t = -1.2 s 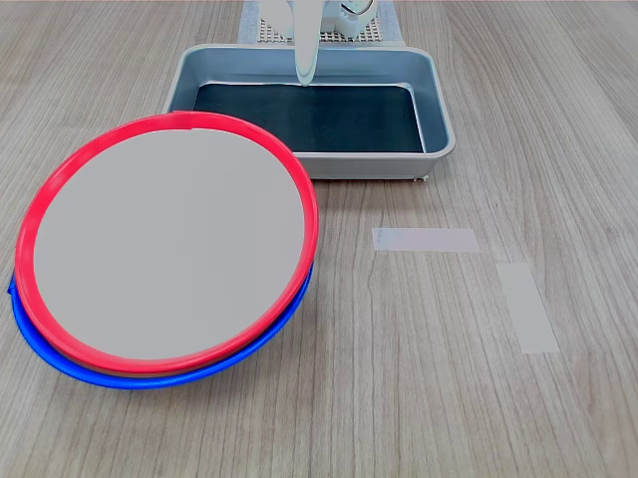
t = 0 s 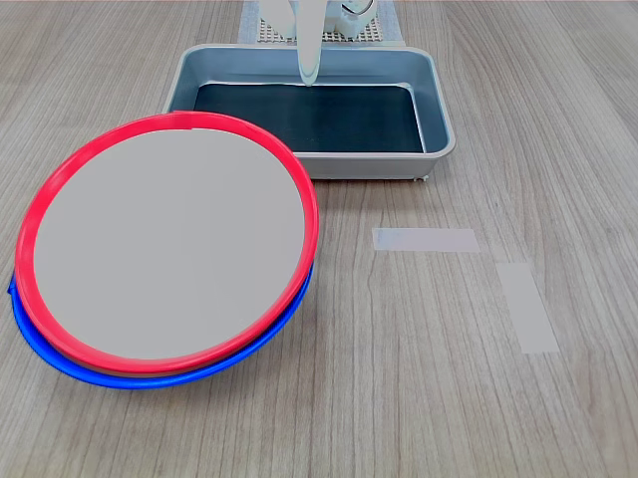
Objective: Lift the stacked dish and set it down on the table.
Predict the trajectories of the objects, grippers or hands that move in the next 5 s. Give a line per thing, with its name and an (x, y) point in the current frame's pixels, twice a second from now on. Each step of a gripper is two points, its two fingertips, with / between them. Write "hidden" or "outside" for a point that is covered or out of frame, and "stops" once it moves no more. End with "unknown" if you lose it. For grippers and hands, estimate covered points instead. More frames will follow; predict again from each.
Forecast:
red-rimmed white bowl: (166, 243) (166, 243) (166, 243) (167, 244) (164, 245) (152, 244) hidden hidden hidden hidden (500, 215)
white robot gripper: (308, 77)/(309, 85) (262, 97)/(268, 98) (217, 116)/(226, 111) (187, 139)/(199, 129) (180, 160)/(193, 148) (172, 156)/(186, 144) outside outside outside outside (431, 125)/(412, 113)

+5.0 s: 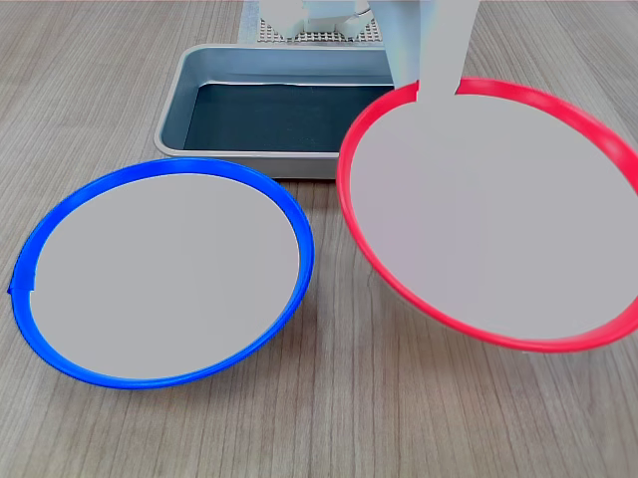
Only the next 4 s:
red-rimmed white bowl: (500, 215) (481, 241) (470, 256) (473, 257) (470, 256) stops
white robot gripper: (431, 125)/(412, 113) (416, 157)/(400, 144) (410, 179)/(395, 166) (418, 184)/(400, 171) (415, 189)/(394, 176) (392, 162)/(379, 156) (361, 130)/(356, 129) (330, 107)/(328, 111) (299, 85)/(300, 92)

